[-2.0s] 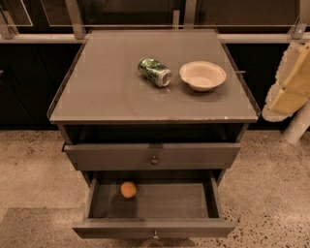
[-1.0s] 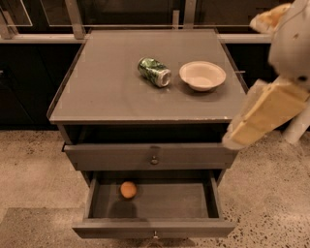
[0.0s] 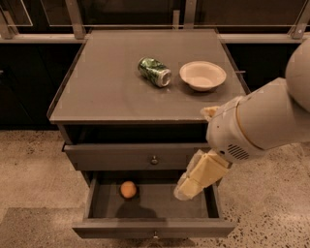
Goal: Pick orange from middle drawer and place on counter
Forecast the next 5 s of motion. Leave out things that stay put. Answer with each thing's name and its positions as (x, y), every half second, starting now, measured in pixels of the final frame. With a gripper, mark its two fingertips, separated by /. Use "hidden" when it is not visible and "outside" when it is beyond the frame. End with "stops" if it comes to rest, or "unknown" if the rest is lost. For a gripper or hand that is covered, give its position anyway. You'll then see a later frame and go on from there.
robot gripper: (180, 195)/(202, 112) (179, 195)/(201, 113) (179, 207)/(200, 133) (172, 220)/(193, 156) (156, 228)/(175, 167) (145, 232)/(163, 173) (144, 228)/(164, 170) (139, 229)/(158, 175) (135, 227)/(156, 177) stops

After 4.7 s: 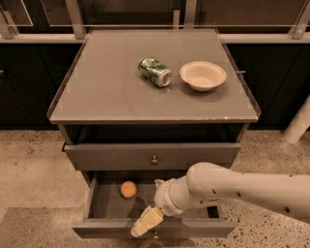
robot gripper: (134, 233)/(156, 182) (133, 226)/(156, 178) (132, 223)/(155, 178) (130, 222)/(155, 179) (129, 220)/(155, 180) (126, 218)/(153, 180) (122, 215)/(150, 178) (120, 214)/(148, 178) (118, 212)/(147, 178) (115, 210)/(144, 176) (112, 209)/(141, 175)

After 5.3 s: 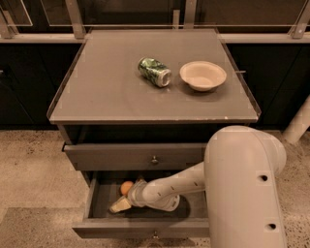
orange: (128, 189) (125, 190) (125, 190) (127, 190) (126, 189) (134, 191) (143, 194) (147, 190) (154, 183) (163, 175) (171, 167)
robot gripper: (111, 210)/(140, 177) (115, 202)/(132, 182) (117, 198)/(131, 183) (118, 197)/(132, 183) (119, 197)/(132, 183) (126, 200)/(141, 184) (134, 203)/(150, 186) (137, 200)/(154, 182) (145, 194)/(161, 175) (154, 187)/(170, 165) (163, 180)/(179, 156)

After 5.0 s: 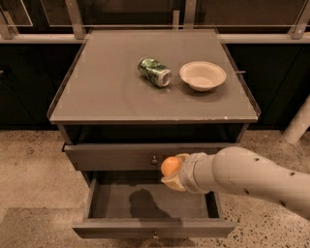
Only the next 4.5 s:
orange: (171, 167) (180, 161) (186, 149) (199, 112) (206, 86) (202, 89) (199, 93) stops
robot gripper: (163, 180)/(179, 156) (170, 174)/(187, 149) (176, 163)/(192, 137) (189, 128)/(206, 97) (196, 103)/(213, 69) (193, 106)/(209, 74) (190, 108)/(206, 81) stops

